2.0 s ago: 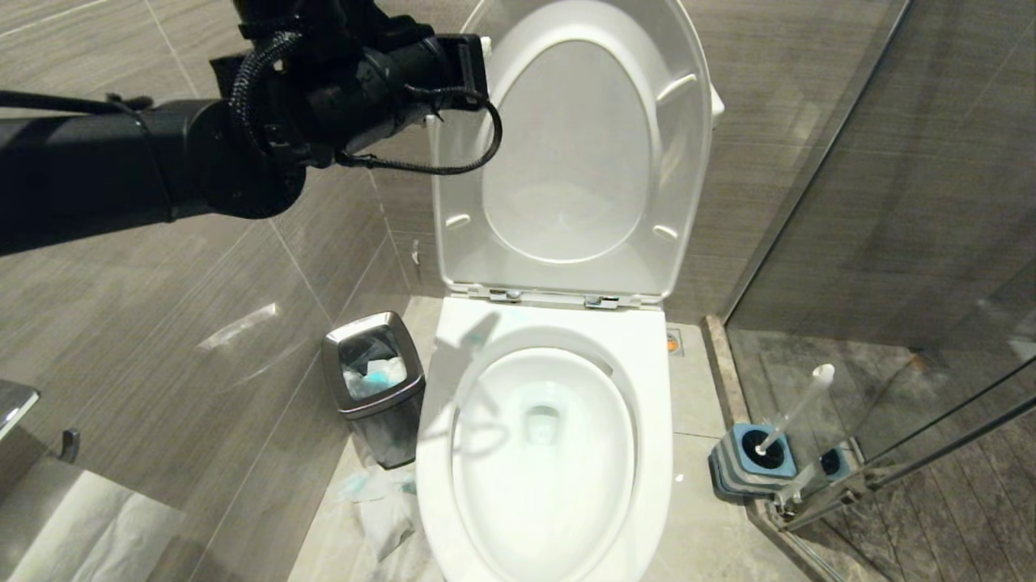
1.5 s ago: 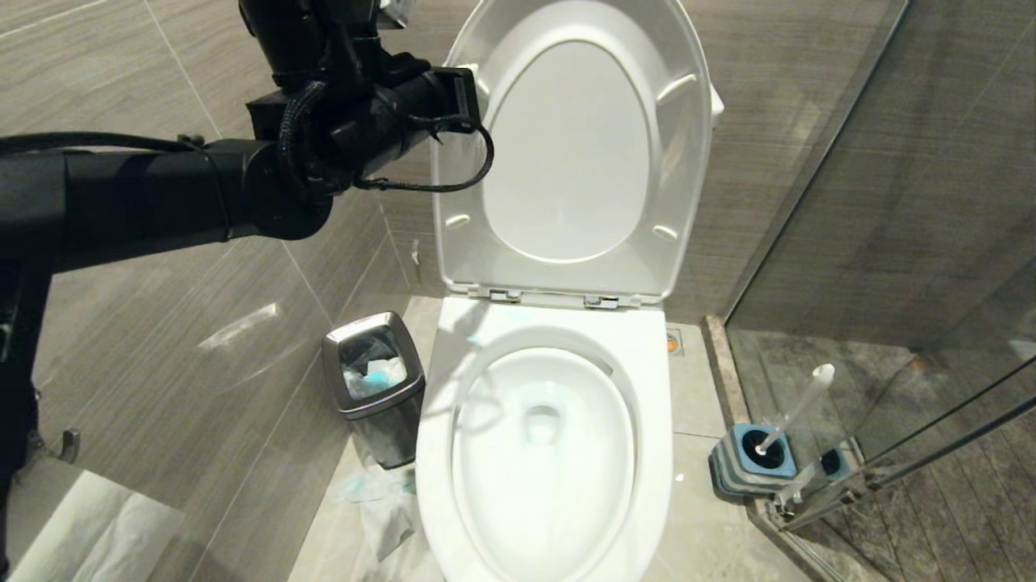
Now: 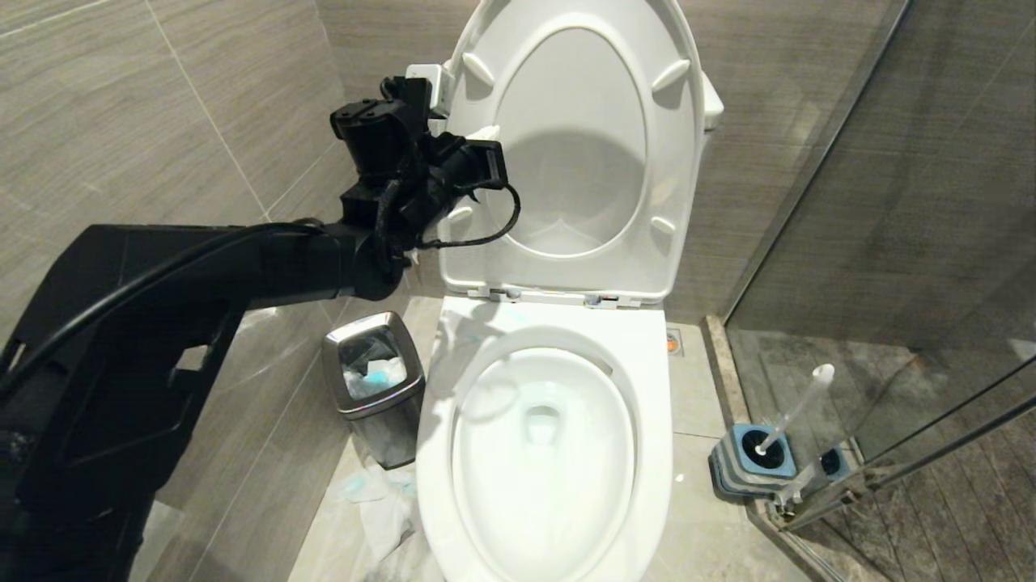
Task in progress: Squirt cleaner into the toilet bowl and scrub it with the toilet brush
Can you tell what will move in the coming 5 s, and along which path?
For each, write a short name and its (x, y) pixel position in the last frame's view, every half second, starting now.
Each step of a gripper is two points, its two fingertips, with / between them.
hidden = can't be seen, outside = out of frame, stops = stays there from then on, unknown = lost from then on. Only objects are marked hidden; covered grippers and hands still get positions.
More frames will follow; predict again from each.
robot's left gripper: (495, 125)/(497, 125) (492, 132)/(494, 132) (473, 62)/(474, 62) outside outside outside outside outside outside outside outside

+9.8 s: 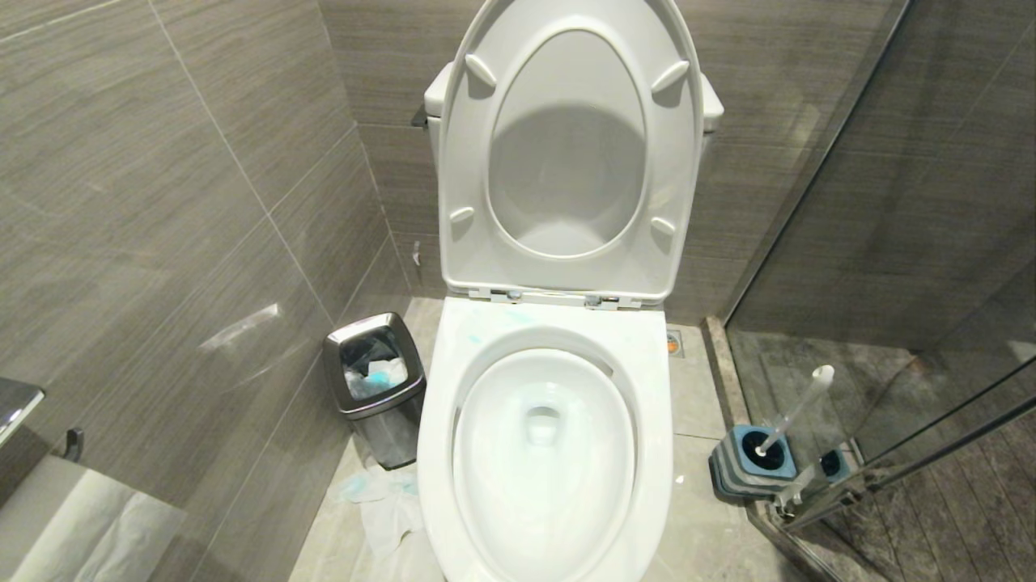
white toilet lid: (567, 145) (567, 145) (567, 145) (572, 123) (583, 78) (594, 32) (607, 6) (615, 0) (618, 0) (628, 0) (634, 0)
robot's right gripper: outside outside outside outside (1030, 196)/(1032, 197) (1026, 199)/(1028, 199) (1025, 202)/(1026, 202) (1023, 210)/(1025, 210) (1023, 211)/(1025, 211) (1016, 222)/(1018, 222) (1005, 238)/(1007, 238)

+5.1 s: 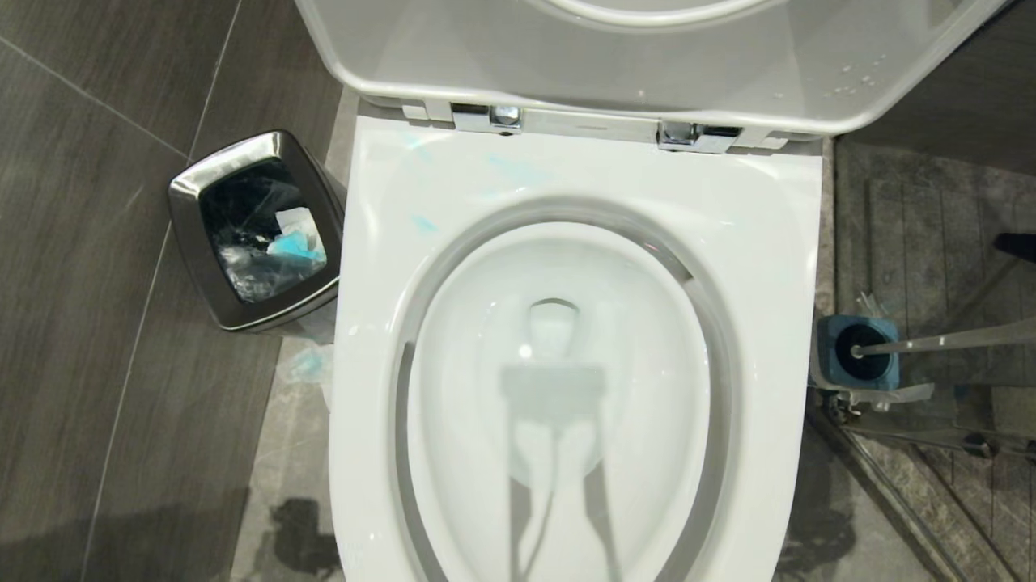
robot's right gripper: (1003, 244)/(1005, 244) (998, 246)/(1000, 246) (933, 323)/(935, 323) (884, 283)/(885, 283) (868, 274)/(870, 274) (836, 274)/(837, 274) (842, 291)/(843, 291) (833, 309)/(834, 309) (794, 315)/(827, 313) (768, 331)/(824, 324) (759, 340)/(822, 333)

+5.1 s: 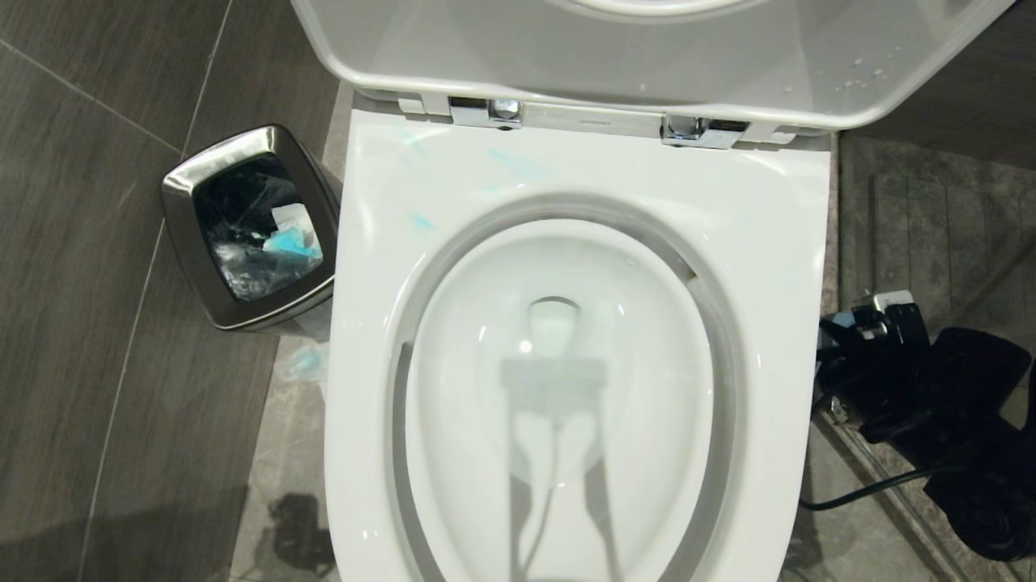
robot's right gripper: (757, 336)/(820, 329) (744, 320)/(808, 311) (708, 306)/(767, 295) (692, 280)/(752, 270) (685, 259)/(744, 250) (681, 251)/(740, 241) (678, 241)/(736, 231) (670, 235)/(729, 224) (664, 236)/(723, 224) (672, 216)/(734, 205) (669, 221)/(730, 210)

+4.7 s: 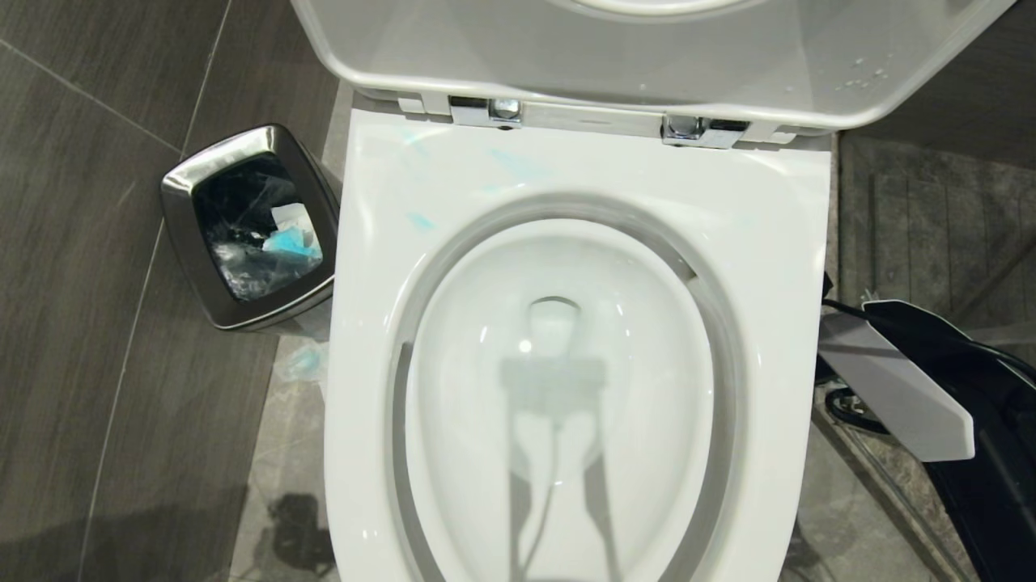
robot's right gripper: (672, 216)/(733, 206) (668, 222)/(729, 211) (667, 217)/(728, 205) (664, 217)/(724, 205) (663, 215)/(723, 204) (664, 214)/(721, 203) (677, 209)/(709, 203) (682, 201)/(713, 195) (701, 190)/(734, 185) (725, 174)/(759, 170) (745, 151)/(781, 148)

